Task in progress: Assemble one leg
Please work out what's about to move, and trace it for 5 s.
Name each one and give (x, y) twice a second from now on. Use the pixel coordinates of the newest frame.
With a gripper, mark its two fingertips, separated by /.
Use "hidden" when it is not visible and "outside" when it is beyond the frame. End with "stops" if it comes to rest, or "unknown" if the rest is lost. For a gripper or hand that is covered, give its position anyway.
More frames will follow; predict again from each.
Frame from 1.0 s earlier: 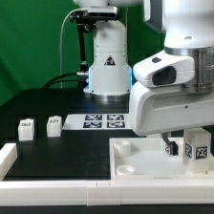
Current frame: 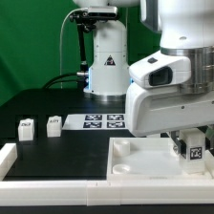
gripper: (185, 152)/(202, 149) (186, 149)/(204, 151) (191, 146)/(203, 153) (192, 145)/(202, 155) (188, 141)/(209, 159) (181, 145)/outside (175, 151)/outside (176, 151)/outside (187, 150)/(205, 150) (187, 148)/(205, 152) (192, 147)/(199, 155)

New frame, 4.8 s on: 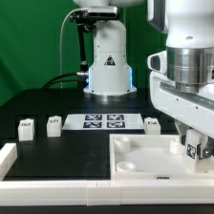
white table leg with tags: (196, 151) (196, 151) (197, 152) (197, 152) (197, 152) (197, 152) (195, 152) (191, 152) (180, 152) (172, 151) (175, 151)
white square tabletop: (163, 158) (162, 160) (161, 161) (161, 162) (161, 162) (161, 162) (160, 162) (156, 160) (147, 156) (140, 155) (142, 157)
gripper: (190, 147)/(202, 154) (194, 147)/(197, 155) (193, 143)/(199, 160) (189, 142)/(206, 160) (181, 145)/outside (173, 151)/outside (180, 151)/(206, 151) (184, 151)/(203, 151) (171, 148)/(188, 153) (160, 145)/(179, 155) (154, 143)/(186, 158)

